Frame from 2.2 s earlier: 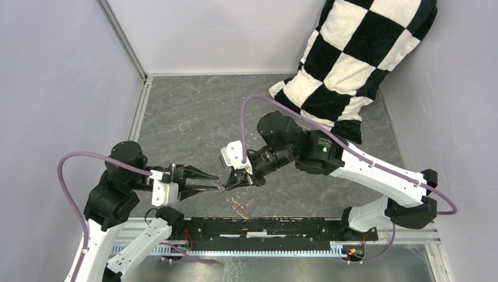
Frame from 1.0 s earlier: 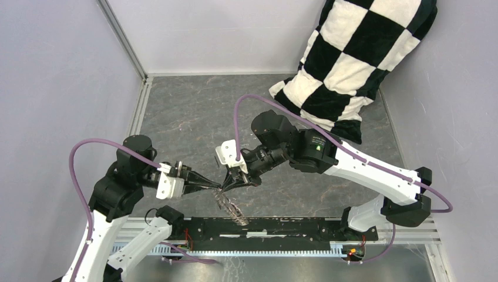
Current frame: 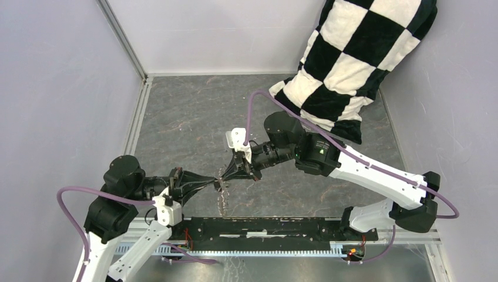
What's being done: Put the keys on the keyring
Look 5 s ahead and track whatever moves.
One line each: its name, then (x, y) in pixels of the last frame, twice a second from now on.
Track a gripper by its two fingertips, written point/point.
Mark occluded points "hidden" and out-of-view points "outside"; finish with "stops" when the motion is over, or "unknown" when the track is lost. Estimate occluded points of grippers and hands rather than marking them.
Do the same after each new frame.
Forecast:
large metal keyring disc: (223, 193) (225, 188) (228, 190) (227, 188) (226, 185) (226, 184) (224, 185) (223, 190) (223, 187) (230, 184) (229, 183)
black-headed key: (218, 185) (218, 180) (219, 177) (219, 176) (219, 175) (221, 175) hidden hidden hidden hidden (244, 175)
robot's left gripper: (215, 180)/(215, 180) (215, 180)/(215, 180) (215, 179)/(215, 184) (218, 163)/(219, 172) (222, 169)/(222, 174) (222, 173)/(222, 173) (221, 174)/(221, 174) (221, 175)/(221, 175) (221, 174)/(221, 174) (219, 169)/(219, 178) (219, 163)/(219, 177)
robot's right gripper: (222, 177)/(222, 177) (221, 174)/(221, 174) (225, 171)/(225, 171) (226, 170)/(226, 170) (224, 169)/(224, 169) (223, 173)/(223, 171) (216, 170)/(216, 157) (222, 174)/(222, 167) (221, 173)/(221, 173) (228, 174)/(228, 174) (228, 170)/(228, 170)

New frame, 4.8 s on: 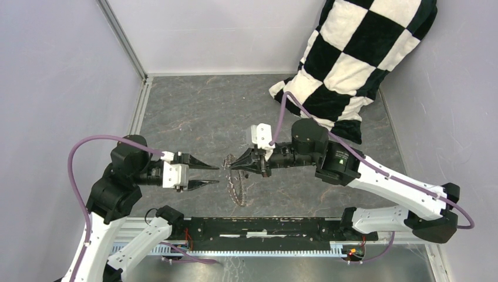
large metal keyring disc: (234, 181) (223, 185) (223, 184) (227, 182) (225, 187) (220, 184) (221, 180) (229, 181) (227, 184) (221, 182) (221, 181)
black-headed key: (244, 175) hidden hidden hidden hidden hidden (217, 175) (220, 175) (219, 176) (219, 173) (230, 177)
robot's left gripper: (220, 169)/(219, 180) (216, 156)/(218, 177) (217, 160)/(218, 176) (217, 165)/(218, 174) (217, 172)/(217, 172) (216, 174)/(216, 174) (217, 171)/(217, 180) (215, 161)/(216, 168) (220, 164)/(220, 168) (219, 168)/(219, 168) (218, 171)/(218, 171)
robot's right gripper: (230, 166)/(230, 166) (224, 169)/(224, 169) (227, 169)/(227, 169) (225, 167)/(225, 167) (222, 169)/(222, 169) (219, 168)/(219, 168) (218, 163)/(218, 163) (221, 164)/(221, 164) (221, 166)/(221, 166) (218, 168)/(219, 162) (212, 166)/(212, 158)

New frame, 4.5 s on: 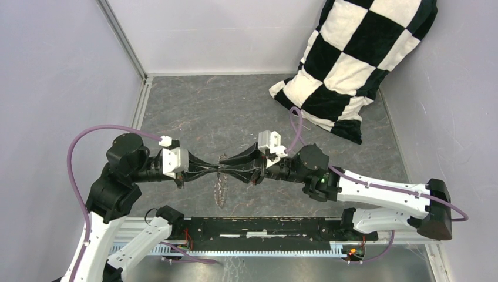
large metal keyring disc: (221, 181) (221, 181) (221, 181) (220, 182) (217, 181) (219, 180) (231, 182) (230, 177) (232, 181) (226, 183) (225, 164)
black-headed key: (219, 173) (230, 177) (241, 181) (237, 179) hidden hidden hidden (223, 177) (223, 175) (219, 176) (217, 158)
robot's left gripper: (219, 168)/(219, 168) (218, 171)/(218, 171) (217, 170)/(217, 170) (217, 170)/(217, 170) (216, 169)/(216, 169) (215, 167)/(215, 167) (215, 160)/(216, 169) (220, 161)/(220, 168) (223, 164)/(223, 171) (223, 168)/(223, 168) (222, 149)/(222, 149)
robot's right gripper: (218, 168)/(219, 163) (212, 165)/(212, 157) (216, 170)/(216, 168) (217, 171)/(217, 168) (216, 173)/(216, 169) (216, 168)/(216, 168) (228, 173)/(228, 173) (228, 166)/(228, 166) (226, 166)/(226, 166) (222, 169)/(222, 169) (234, 170)/(240, 141)

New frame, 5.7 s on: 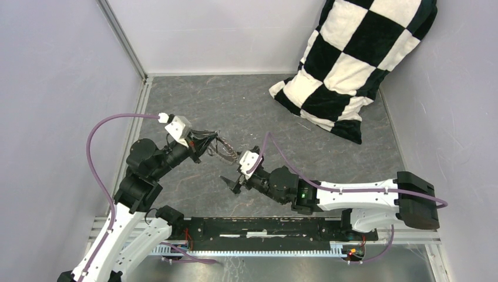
large metal keyring disc: (223, 149) (226, 149) (222, 155) (234, 156) (241, 161) (243, 148) (245, 136) stops
black-headed key: (214, 147) (217, 146) (216, 148) hidden (254, 172) (257, 146) (259, 121) stops
robot's left gripper: (217, 133)/(217, 133) (217, 134)/(217, 134) (214, 131)/(219, 137) (204, 122)/(224, 134) (183, 106)/(204, 110) (186, 122)/(204, 127) (186, 131)/(204, 137) (172, 130)/(189, 132) (177, 137)/(195, 139) (181, 138)/(199, 140) (180, 131)/(199, 131)
robot's right gripper: (221, 175)/(236, 153) (231, 156)/(237, 146) (224, 162)/(226, 157) (236, 156)/(238, 153) (233, 144)/(233, 144) (237, 136)/(237, 136) (240, 140)/(250, 127) (309, 145)/(330, 140) (340, 149)/(362, 151) (339, 138)/(362, 141) (339, 138)/(362, 140)

